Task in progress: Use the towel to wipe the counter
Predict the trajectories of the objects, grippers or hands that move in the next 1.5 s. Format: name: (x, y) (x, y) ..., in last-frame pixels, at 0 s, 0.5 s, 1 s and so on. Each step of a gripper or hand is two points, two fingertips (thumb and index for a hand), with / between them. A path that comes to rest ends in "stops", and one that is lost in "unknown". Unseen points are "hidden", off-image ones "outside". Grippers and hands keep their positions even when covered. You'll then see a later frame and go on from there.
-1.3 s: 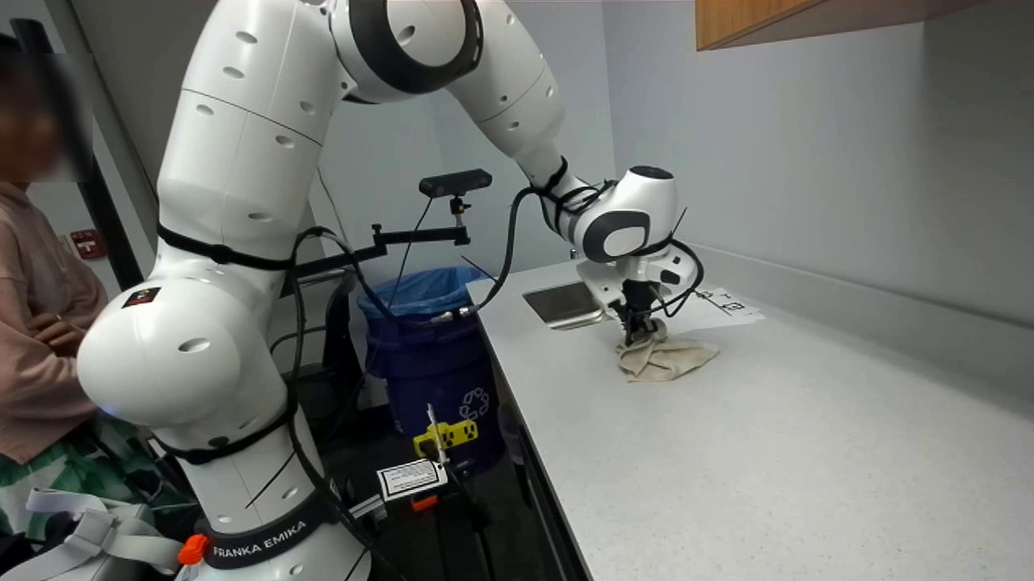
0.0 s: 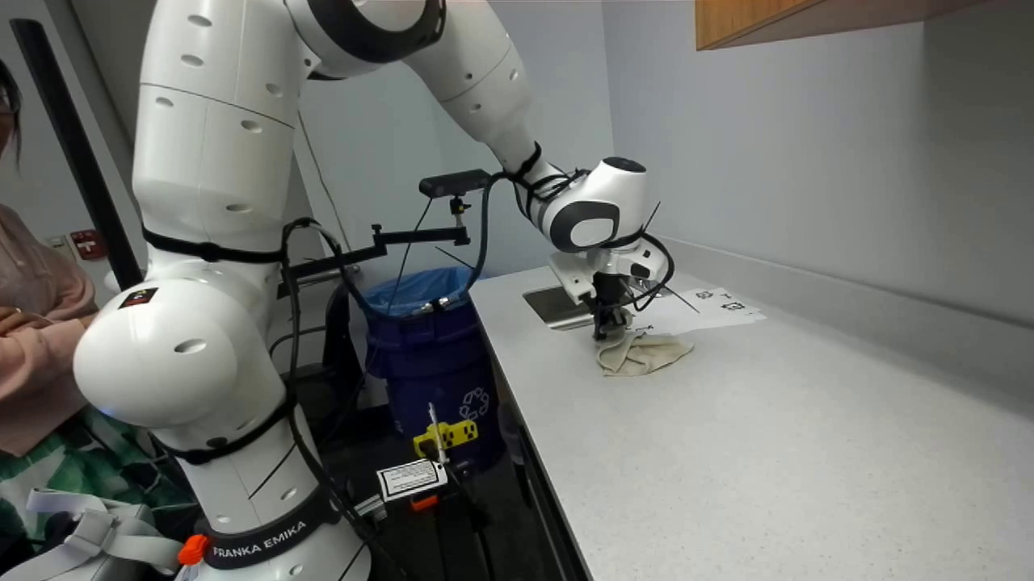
white VR controller: hidden (55, 268) (38, 267) (20, 267)
human hand: (16, 310)/(36, 320) (45, 287)/(86, 283) (43, 270)/(93, 263) (25, 268)/(73, 266)
gripper: (600, 339)/(600, 338) (592, 300)/(592, 299) (596, 283)/(585, 276) (606, 266)/(577, 256)

